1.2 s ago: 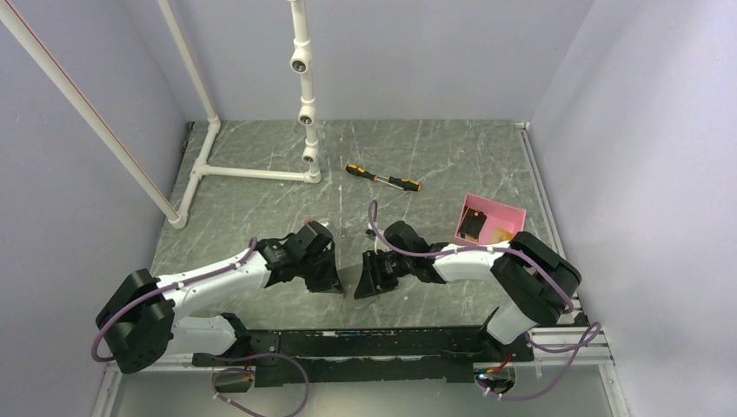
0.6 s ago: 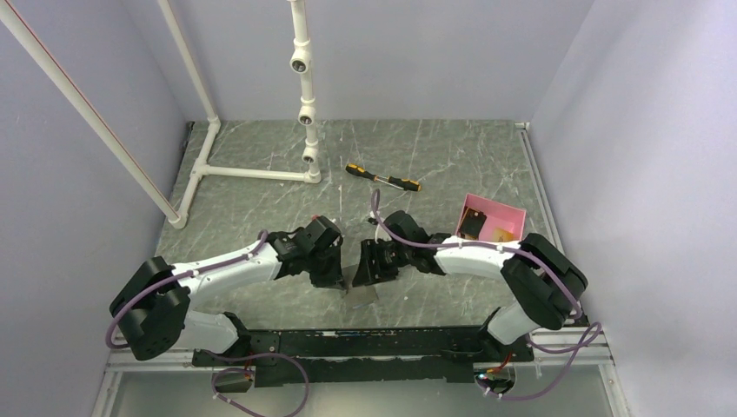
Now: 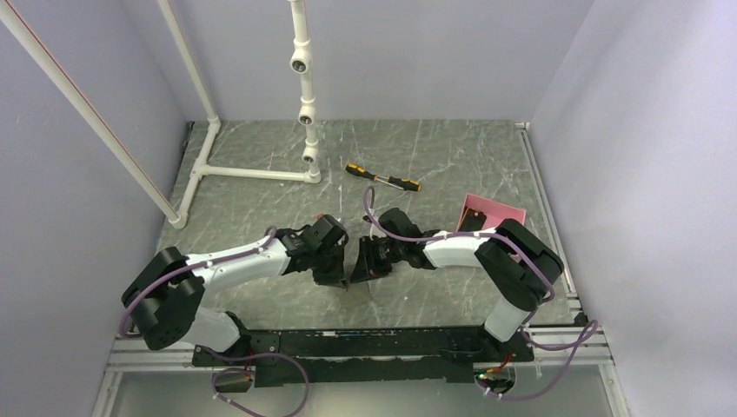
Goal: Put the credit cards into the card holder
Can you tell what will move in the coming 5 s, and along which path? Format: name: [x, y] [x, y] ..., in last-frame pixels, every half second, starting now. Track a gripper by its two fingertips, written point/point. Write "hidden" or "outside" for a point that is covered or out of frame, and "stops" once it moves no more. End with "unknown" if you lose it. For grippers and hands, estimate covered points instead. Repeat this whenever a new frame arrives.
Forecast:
grey card holder: [356, 288] [356, 288] [356, 288] [356, 288] [356, 288] [355, 288] [352, 289] hidden hidden [339, 294] [339, 294]
robot's left gripper: [346, 285]/[346, 285] [344, 281]/[344, 281] [345, 280]/[345, 280] [346, 282]/[346, 282] [347, 281]/[347, 281] [348, 282]/[348, 282] [351, 281]/[351, 281] [352, 279]/[354, 278] [321, 279]/[346, 278] [320, 225]/[354, 233] [290, 153]/[330, 169]
robot's right gripper: [350, 280]/[355, 280] [350, 280]/[354, 280] [350, 280]/[354, 280] [350, 280]/[353, 280] [349, 281]/[353, 280] [349, 281]/[353, 281] [352, 280]/[355, 280] [353, 277]/[358, 277] [359, 272]/[374, 267] [392, 218]/[425, 209] [501, 168]/[545, 165]

